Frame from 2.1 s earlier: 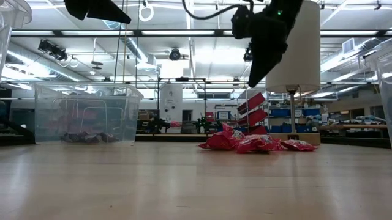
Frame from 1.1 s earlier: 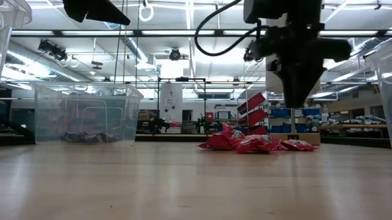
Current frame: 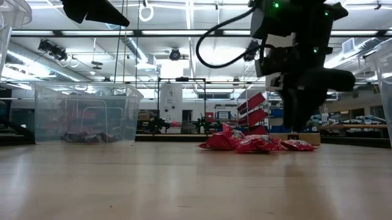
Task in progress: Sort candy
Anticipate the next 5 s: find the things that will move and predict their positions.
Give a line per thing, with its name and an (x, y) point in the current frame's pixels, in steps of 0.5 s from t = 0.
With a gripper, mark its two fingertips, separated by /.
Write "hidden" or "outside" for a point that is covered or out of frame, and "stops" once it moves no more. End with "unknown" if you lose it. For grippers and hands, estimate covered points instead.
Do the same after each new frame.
robot's right gripper: (296, 130)/(288, 127) (257, 106)/(257, 104) (243, 106)/(244, 105) (243, 110)/(243, 109) (245, 120)/(245, 118) (240, 124)/(242, 122) (237, 122)/(240, 121) (235, 120)/(241, 122) (237, 132)/(244, 133) (244, 135)/(251, 136) (242, 143)/(248, 144)

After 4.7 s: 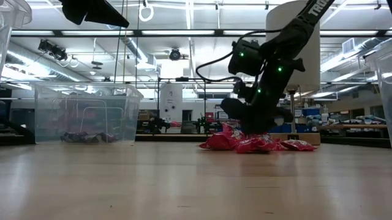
small brown wrapped candy: hidden hidden hidden (243, 105) (284, 49) hidden hidden hidden hidden hidden hidden
robot's left gripper: (127, 23)/(128, 24) (127, 23)/(128, 24) (127, 23)/(128, 24) (127, 23)/(128, 24) (127, 23)/(128, 24) (127, 21)/(129, 23) (130, 16)/(132, 16) (130, 15)/(132, 15) (130, 15)/(132, 15) (131, 15)/(133, 15) (133, 16)/(134, 15)
robot's right gripper: (243, 141)/(250, 141) (243, 143)/(245, 143) (243, 137)/(243, 137) (236, 107)/(236, 107) (263, 48)/(263, 48) outside outside outside outside outside (320, 32)/(320, 36)

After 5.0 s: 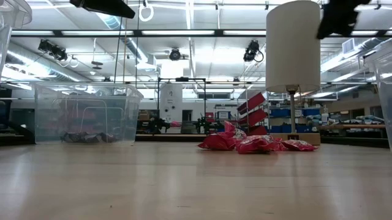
red Skittles packet: (234, 134) (234, 134) (234, 134) (234, 134) (234, 134) (234, 134) (233, 136) (223, 115) (194, 64) (170, 12) (169, 9)
red Skittles packet: (216, 142) (216, 142) (216, 142) (216, 142) (216, 142) (216, 142) (209, 142) (204, 142) stops
robot's left gripper: (133, 16)/(134, 15) (134, 16)/(134, 14) (133, 17)/(134, 15) (133, 17)/(134, 15) (132, 19)/(133, 17) (132, 19)/(132, 18) (132, 19)/(132, 18) (132, 19)/(133, 18) (140, 26)/(141, 25) (140, 26)/(143, 26) (148, 21)/(153, 18)
robot's right gripper: (320, 32)/(320, 36) (261, 57)/(260, 59) (229, 86)/(228, 85) (226, 107)/(224, 105) (227, 118)/(224, 116) (231, 130)/(228, 127) (231, 130)/(231, 129) (230, 121)/(230, 121) (197, 57)/(197, 57) (178, 4)/(178, 4) outside

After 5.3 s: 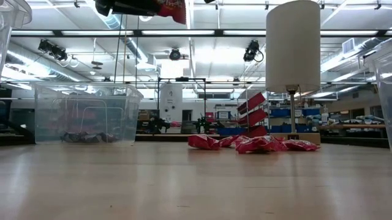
red Skittles packet: (169, 8) (167, 8) (165, 7) (156, 8) hidden hidden hidden hidden hidden hidden hidden
robot's left gripper: (154, 14)/(159, 10) (156, 12)/(157, 11) (152, 13)/(152, 13) (142, 10)/(142, 10) outside outside outside outside outside outside outside
robot's right gripper: outside outside outside outside outside (218, 2)/(218, 2) (218, 6)/(218, 6) (218, 14)/(218, 14) (218, 25)/(218, 25) stops

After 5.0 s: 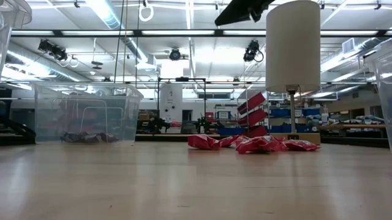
red Skittles packet: (204, 142) (204, 142) (204, 142) (204, 142) (200, 141) (185, 127) (163, 88) (157, 78) (150, 63) (143, 39) (136, 15)
robot's left gripper: outside outside (140, 37)/(139, 36) (144, 41)/(145, 41) (145, 50)/(145, 50) (147, 64)/(146, 64) (150, 61)/(147, 61) (150, 61)/(146, 61) (147, 60)/(147, 60) (139, 60)/(139, 60) (139, 6)/(139, 6)
robot's right gripper: (216, 25)/(216, 25) (206, 79)/(206, 79) (211, 118)/(212, 117) (214, 147)/(216, 144) (214, 145)/(214, 145) (199, 132)/(199, 132) (179, 90)/(179, 90) (170, 77)/(170, 77) (170, 77)/(170, 77) (178, 90)/(178, 90) (196, 108)/(196, 108)

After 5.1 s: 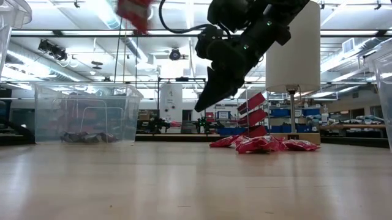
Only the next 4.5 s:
clear plastic bin: (9, 31) (9, 31) (9, 31) (8, 30) (7, 29) (7, 29) (8, 31) (12, 56) (14, 65) (15, 68)

